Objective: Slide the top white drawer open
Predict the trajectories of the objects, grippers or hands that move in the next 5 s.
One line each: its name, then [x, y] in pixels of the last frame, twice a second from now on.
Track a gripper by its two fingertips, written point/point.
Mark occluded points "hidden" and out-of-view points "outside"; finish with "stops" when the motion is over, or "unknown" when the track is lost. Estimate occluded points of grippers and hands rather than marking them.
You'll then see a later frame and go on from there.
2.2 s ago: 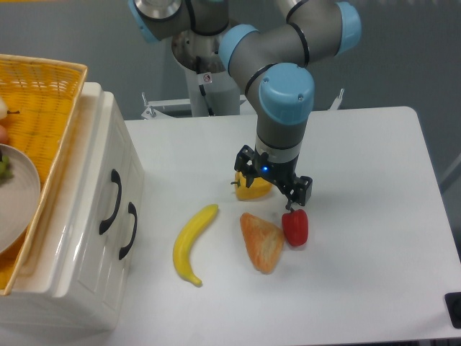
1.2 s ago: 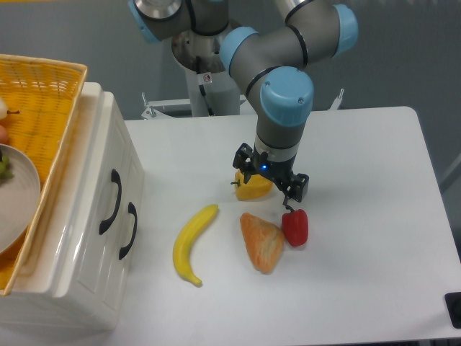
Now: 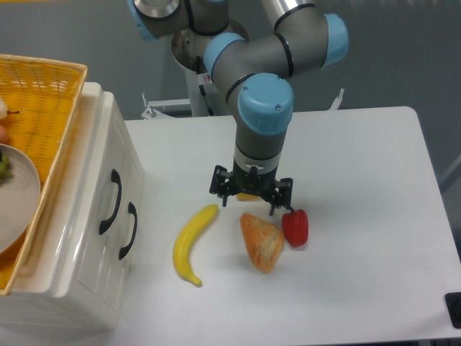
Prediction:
gripper: [270, 211]/[228, 203] [236, 218]/[192, 214] [211, 218]/[167, 215] [193, 217]/[148, 213] [180, 209]/[135, 209] [169, 205]/[123, 203] [162, 204]/[117, 201] [162, 203]/[118, 201] stops

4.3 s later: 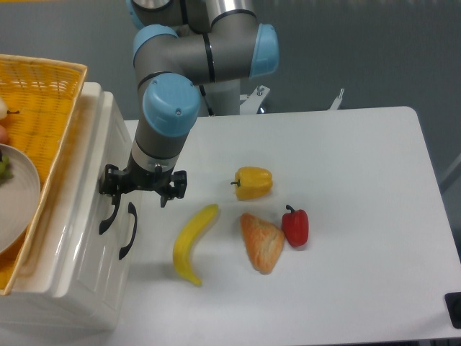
top white drawer: [92, 200] [91, 200] [89, 200] [88, 200] [88, 200] [89, 200] [94, 200] [102, 200] [111, 199] [120, 198] [127, 198]
gripper: [160, 202]/[115, 200] [159, 202]/[114, 200] [158, 203]/[114, 200] [156, 202]/[111, 199] [156, 204]/[111, 201] [158, 204]/[114, 201] [165, 203]/[121, 201] [183, 203]/[140, 202] [205, 202]/[162, 202] [224, 201]/[182, 200] [240, 198]/[199, 198]

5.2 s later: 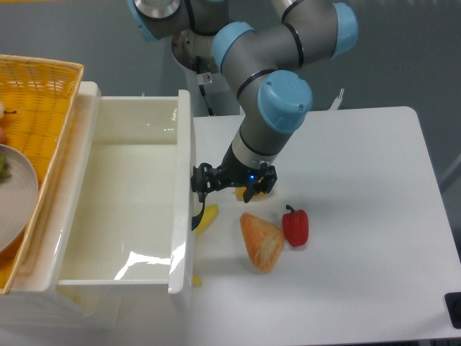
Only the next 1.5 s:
gripper: [243, 198]/[202, 198] [250, 197]/[209, 197] [242, 199]/[202, 198] [255, 197]/[214, 197]

